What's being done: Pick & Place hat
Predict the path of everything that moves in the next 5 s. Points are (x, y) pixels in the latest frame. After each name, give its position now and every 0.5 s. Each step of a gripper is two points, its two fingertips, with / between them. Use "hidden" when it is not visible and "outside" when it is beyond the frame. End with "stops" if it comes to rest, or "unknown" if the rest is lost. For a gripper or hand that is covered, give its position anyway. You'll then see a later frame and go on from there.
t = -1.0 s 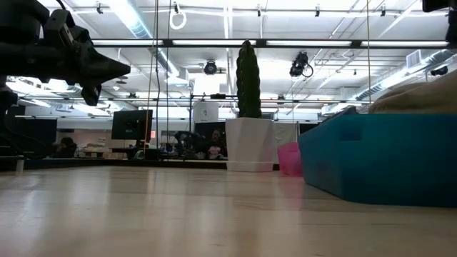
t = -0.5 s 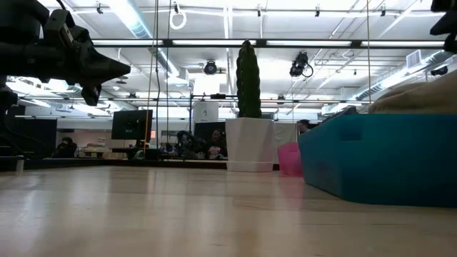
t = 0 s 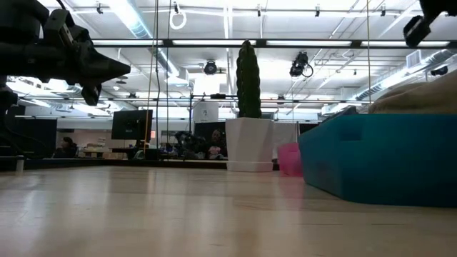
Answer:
robot's right gripper: outside outside outside outside (366, 57)/(366, 57) (365, 60)/(365, 60) (365, 63)/(365, 63) stops

